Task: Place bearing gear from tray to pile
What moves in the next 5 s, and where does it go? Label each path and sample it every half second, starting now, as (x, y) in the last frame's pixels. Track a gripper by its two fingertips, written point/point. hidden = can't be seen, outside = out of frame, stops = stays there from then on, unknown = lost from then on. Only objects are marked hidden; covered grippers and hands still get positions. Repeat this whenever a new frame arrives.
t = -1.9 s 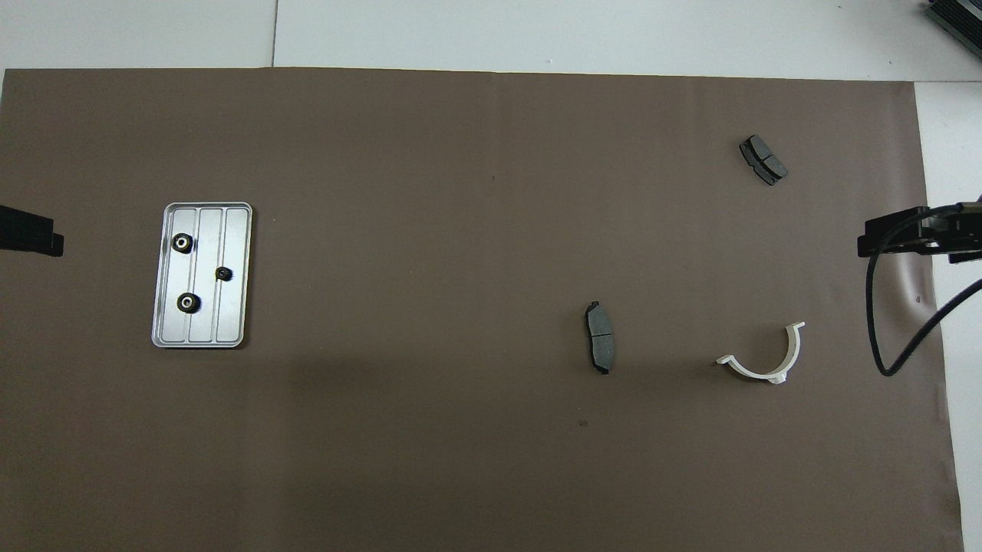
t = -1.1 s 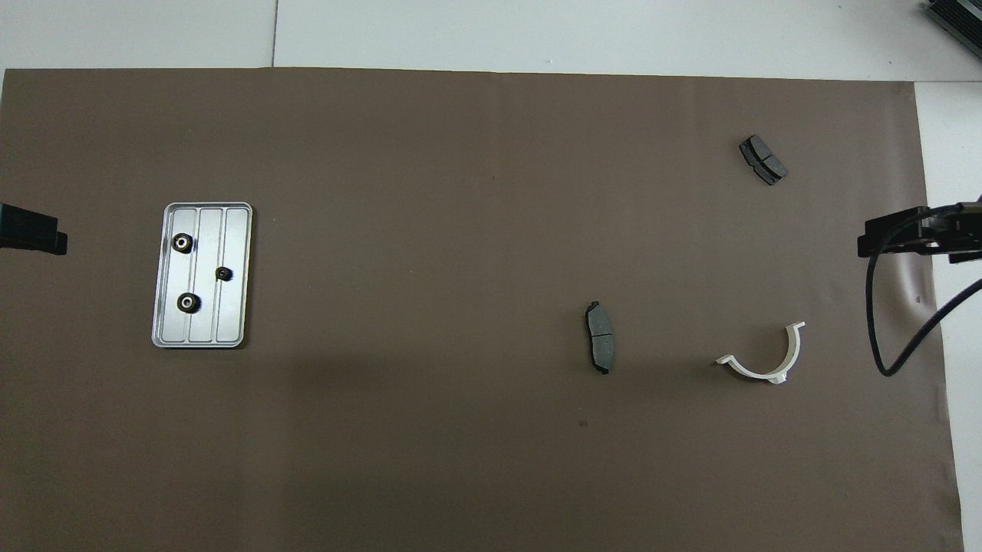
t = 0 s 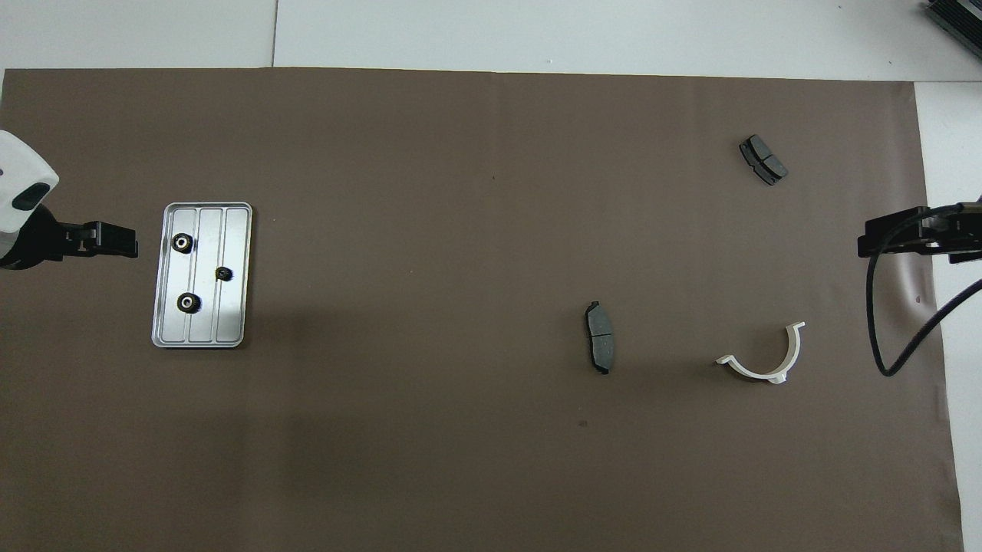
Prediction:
black bearing gear: (189, 302) (189, 302) (189, 302) (189, 302) (189, 302) (192, 296) (213, 262) (296, 244) (393, 225) hidden hidden
robot's left gripper: (131, 248)/(60, 252) (180, 258)/(118, 260) (202, 270)/(146, 273) (200, 289)/(160, 291) (200, 297)/(161, 299) (193, 302)/(173, 303) (199, 271)/(178, 271) (294, 243)/(274, 238) (387, 215)/(367, 209) (472, 187)/(454, 179) (498, 193)/(480, 185)

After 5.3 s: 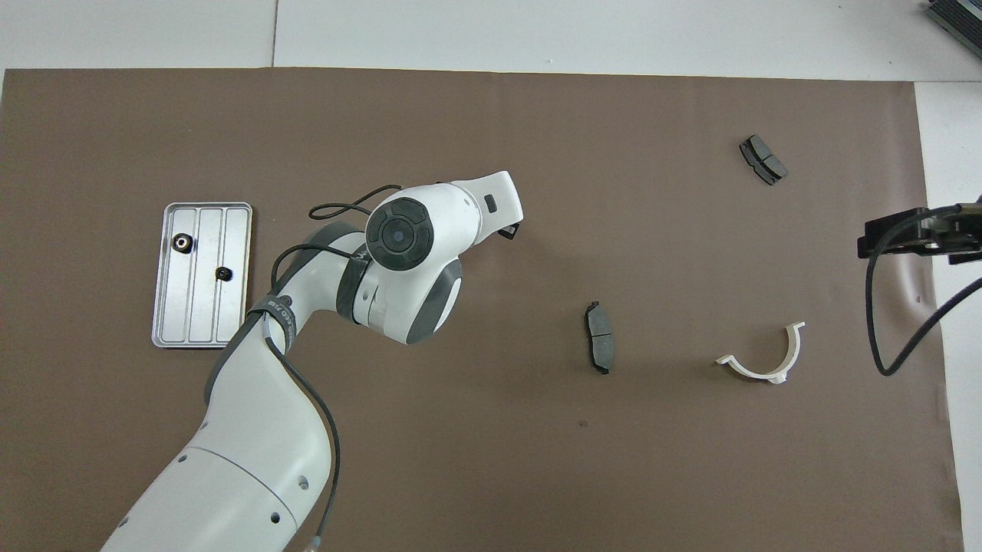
robot's left gripper: (498, 207)/(480, 198) (499, 223)/(452, 200) (406, 219)/(354, 204) (271, 222)/(213, 220) (201, 230)/(143, 235) (192, 229)/(137, 236) (183, 227)/(151, 231) (191, 232)/(158, 236) (191, 232)/(158, 236) (199, 235)/(166, 239) (196, 238)/(176, 240)
robot's right gripper: (952, 252)/(866, 247) (951, 253)/(865, 247) (824, 217)/(744, 214) (621, 191)/(558, 188) (525, 200)/(471, 199) (517, 207)/(466, 210) (508, 206)/(471, 208) (500, 203)/(482, 205) (529, 178)/(509, 179) (707, 171)/(685, 174) (774, 225)/(753, 228)

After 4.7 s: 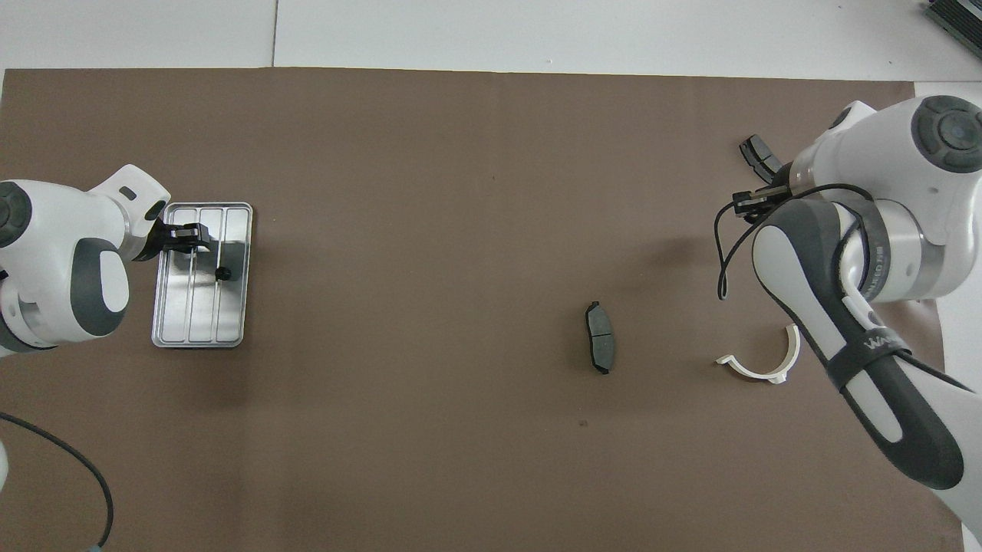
black bearing gear: (186, 241) (199, 233) (288, 213) (403, 220) (430, 218) hidden hidden (477, 213) (477, 213) (477, 213) hidden
robot's left gripper: (200, 237)/(170, 241) (200, 235)/(181, 237) (288, 204)/(268, 200) (401, 202)/(381, 195) (462, 194)/(444, 187) (496, 191)/(477, 183) (490, 215)/(458, 202) (424, 211)/(372, 197) (279, 226)/(221, 221) (229, 248)/(173, 250) (237, 264)/(187, 266)
robot's right gripper: (763, 205)/(742, 208) (779, 240)/(760, 243) (769, 248)/(750, 251) (778, 238)/(735, 244) (773, 212)/(716, 215) (723, 196)/(664, 197) (690, 178)/(631, 176) (631, 171)/(573, 171) (528, 185)/(474, 187) (507, 197)/(455, 204) (498, 207)/(466, 212)

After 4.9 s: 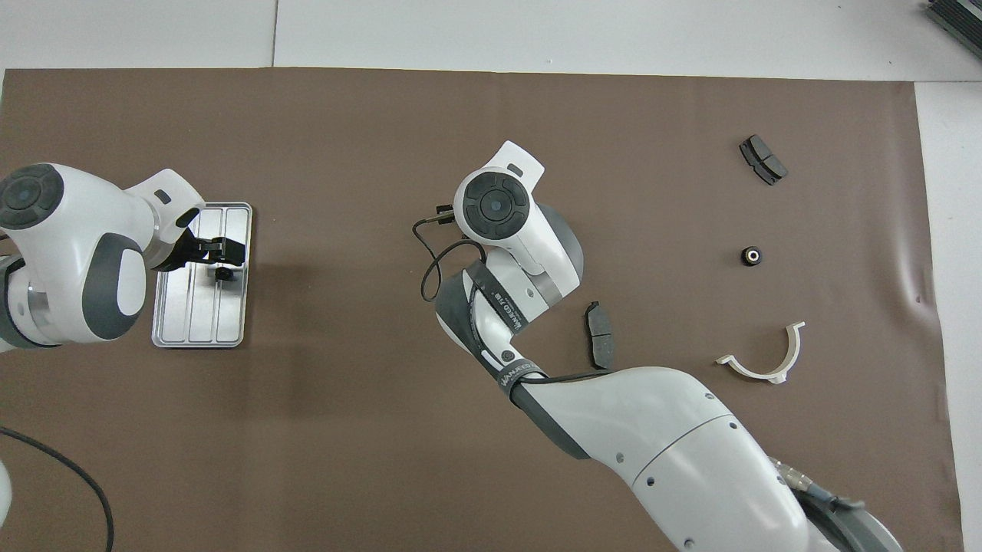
small black bearing gear: (224, 273) (224, 273) (224, 273) (224, 273) (224, 273) (227, 270) (285, 243) (387, 249) hidden hidden hidden
robot's left gripper: (236, 258)/(183, 260) (238, 275)/(198, 277) (231, 270)/(205, 271) (230, 267)/(204, 268) (226, 268)/(211, 269) (227, 268)/(214, 268) (266, 235)/(252, 234) (373, 233)/(360, 229) (454, 246)/(442, 241) (473, 238)/(440, 226) (400, 231)/(344, 219)
robot's right gripper: (500, 205)/(464, 211) (497, 207)/(467, 212) (491, 209)/(472, 212) (561, 173)/(541, 175) (686, 231)/(665, 233) (714, 271)/(695, 274) (701, 272)/(681, 274) (726, 244)/(673, 248) (765, 200)/(705, 203) (731, 164)/(668, 167) (620, 183)/(560, 185)

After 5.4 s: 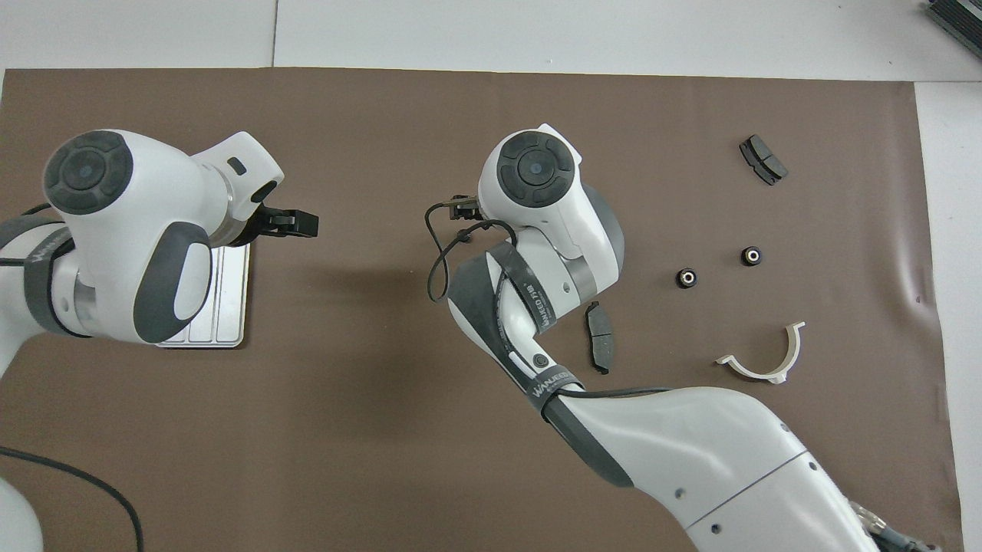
robot's left gripper: (302, 227)/(242, 225) (222, 232)/(157, 238) (169, 233)/(92, 241) (144, 253)/(61, 258) (127, 269)/(45, 276) (114, 270)/(30, 277) (99, 254)/(16, 257) (94, 248)/(9, 250) (90, 252)/(5, 254) stops
robot's right gripper: (527, 210)/(471, 213) (492, 223)/(438, 229) (477, 230)/(453, 233) (476, 230)/(452, 233) (477, 235)/(454, 238) (474, 236)/(459, 238) (498, 210)/(484, 211) (660, 163)/(645, 165) (714, 198)/(700, 198) (721, 202)/(684, 203) (781, 174)/(722, 174)

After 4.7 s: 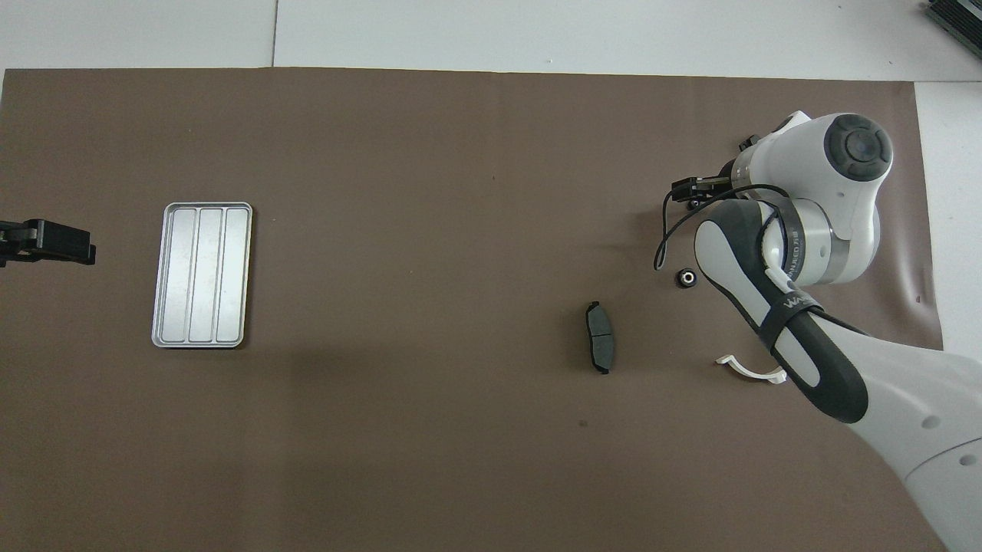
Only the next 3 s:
robot's right gripper: (735, 191)/(683, 193) (814, 173)/(750, 173) (937, 209)/(857, 203) (953, 260)/(871, 252) (961, 258)/(875, 254) stops

